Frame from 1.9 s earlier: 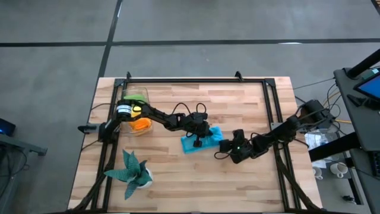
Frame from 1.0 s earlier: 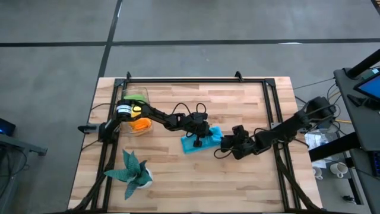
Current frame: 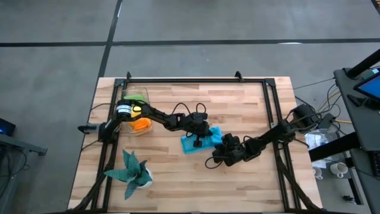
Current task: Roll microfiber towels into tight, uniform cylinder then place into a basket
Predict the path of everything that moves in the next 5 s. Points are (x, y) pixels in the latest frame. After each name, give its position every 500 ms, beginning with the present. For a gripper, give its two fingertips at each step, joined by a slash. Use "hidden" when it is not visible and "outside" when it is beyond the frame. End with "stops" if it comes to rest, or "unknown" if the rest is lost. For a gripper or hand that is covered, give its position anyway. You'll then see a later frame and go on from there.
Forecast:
blue microfiber towel: (202, 140) (202, 140) (201, 140) (201, 140) (201, 140) (201, 140) (201, 139) (201, 139) (202, 135) (203, 128) (203, 128)
robot's left gripper: (211, 134)/(211, 134) (211, 134)/(211, 134) (211, 135)/(211, 135) (211, 135)/(211, 135) (211, 135)/(211, 135) (211, 134)/(211, 134) (211, 134)/(211, 134) (211, 134)/(211, 134) (211, 125)/(211, 125) (209, 119)/(209, 119) (209, 119)/(209, 119)
robot's right gripper: (215, 146)/(215, 146) (216, 140)/(216, 140) (219, 141)/(219, 141) (220, 146)/(220, 146) (218, 142)/(218, 142) (211, 141)/(211, 141) (209, 146)/(209, 146) (212, 152)/(212, 152) (224, 143)/(224, 143) (229, 131)/(230, 131) (222, 126)/(228, 122)

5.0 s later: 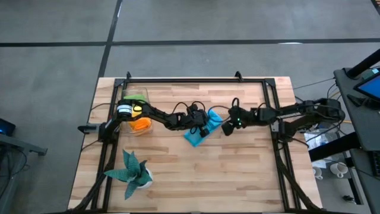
blue microfiber towel: (203, 128) (203, 128) (203, 128) (205, 129) (207, 131) stops
robot's right gripper: (222, 126)/(228, 122) (223, 126)/(225, 119) (221, 125)/(222, 119) (222, 122)/(222, 121) (223, 121)/(223, 120) (221, 123)/(221, 123) (218, 120)/(218, 120) (220, 119)/(220, 119) (219, 120)/(219, 120) (217, 125)/(217, 124) (217, 126)/(217, 126)

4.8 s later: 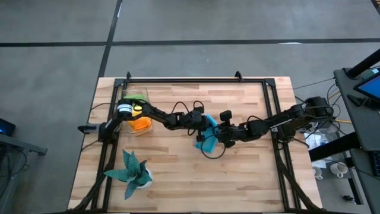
robot's left gripper: (212, 124)/(212, 124) (210, 120)/(210, 120) (212, 127)/(212, 127) (209, 128)/(209, 128) (204, 139)/(204, 139) (206, 140)/(206, 140) (208, 134)/(208, 134) (208, 133)/(208, 133) (207, 133)/(207, 133) (206, 132)/(206, 132) (200, 132)/(200, 132)
robot's right gripper: (217, 126)/(217, 126) (217, 126)/(217, 126) (216, 128)/(216, 128) (216, 128)/(216, 128) (217, 130)/(217, 130) (216, 131)/(216, 131) (219, 133)/(219, 133) (217, 135)/(217, 135) stops

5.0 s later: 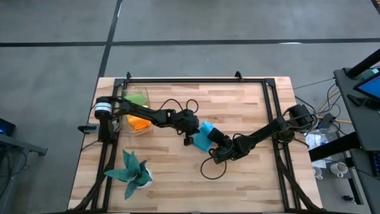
robot's left gripper: (200, 132)/(200, 132) (205, 119)/(205, 119) (209, 123)/(209, 123) (204, 127)/(204, 127) (203, 129)/(203, 129) (202, 129)/(202, 129) (203, 129)/(203, 129) (203, 128)/(203, 128) (201, 121)/(201, 121) (203, 133)/(203, 133) (203, 134)/(203, 134)
robot's right gripper: (215, 135)/(215, 135) (215, 135)/(215, 135) (215, 136)/(215, 136) (215, 136)/(215, 136) (214, 136)/(214, 136) (218, 135)/(217, 132) (213, 130)/(213, 130) (208, 134)/(208, 134) stops

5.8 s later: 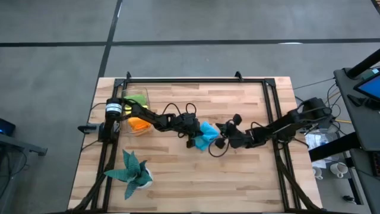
robot's right gripper: (217, 124)/(217, 124) (206, 123)/(206, 123) (206, 127)/(206, 127) (214, 126)/(214, 126) (215, 132)/(215, 132) (212, 128)/(212, 128) (212, 134)/(212, 134) (214, 136)/(214, 136) (215, 136)/(215, 136) (213, 142)/(213, 142) (222, 146)/(223, 141)

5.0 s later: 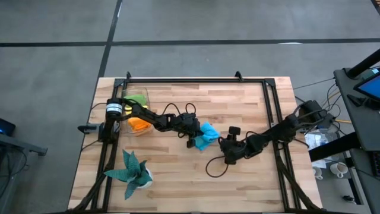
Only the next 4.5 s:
blue microfiber towel: (205, 136) (205, 136) (206, 136) (205, 132) (204, 125) stops
robot's left gripper: (203, 134)/(203, 134) (203, 134)/(203, 134) (203, 134)/(203, 134) (203, 127)/(203, 127) (202, 120)/(202, 120) (202, 121)/(202, 121) (201, 121)/(201, 121) (201, 121)/(201, 121) (201, 120)/(201, 120) (201, 115)/(201, 115)
robot's right gripper: (222, 146)/(223, 141) (220, 139)/(220, 132) (220, 139)/(220, 133) (221, 137)/(221, 131) (220, 122)/(223, 119) (222, 117)/(223, 113) (216, 117)/(216, 112) (214, 118)/(214, 114) stops

